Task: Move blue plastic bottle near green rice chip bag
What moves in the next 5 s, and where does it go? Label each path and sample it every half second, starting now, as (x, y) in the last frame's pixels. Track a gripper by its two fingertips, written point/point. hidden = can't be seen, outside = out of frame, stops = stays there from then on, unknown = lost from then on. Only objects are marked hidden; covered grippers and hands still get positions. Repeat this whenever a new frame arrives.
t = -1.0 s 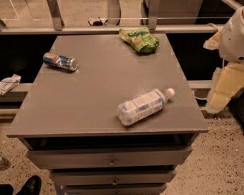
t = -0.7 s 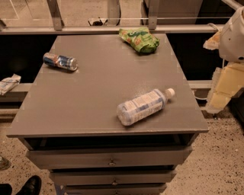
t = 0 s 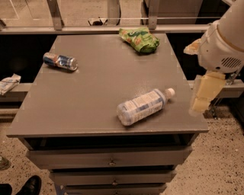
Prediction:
clear plastic bottle with blue label: (144, 107) (144, 107) (144, 107) (144, 107) (144, 107) (144, 107) (144, 107) (143, 105) (142, 104) (144, 97) (148, 90)
robot gripper with yellow fingers: (194, 114)/(185, 51) (180, 117)/(170, 57) (167, 121)/(154, 64) (162, 125)/(151, 72) (158, 126)/(148, 77) (155, 124)/(147, 84) (152, 118)/(147, 93) (151, 117)/(146, 91) (150, 115)/(146, 88) (152, 109)/(148, 82) (156, 102)/(151, 76)

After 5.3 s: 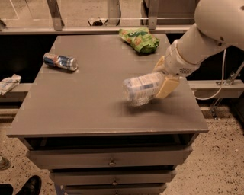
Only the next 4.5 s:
clear plastic bottle with blue label: (151, 86) (158, 67) (157, 53) (152, 50) (150, 49) (149, 49) (150, 52) (151, 55) stops
robot gripper with yellow fingers: (158, 97)/(154, 73) (164, 78)/(161, 55) (162, 64)/(159, 42) (157, 61)/(156, 40) (154, 60)/(154, 39) (152, 59)/(153, 38) (153, 62)/(154, 31) (155, 66)/(156, 23) (163, 68)/(169, 25) (174, 72)/(187, 29)

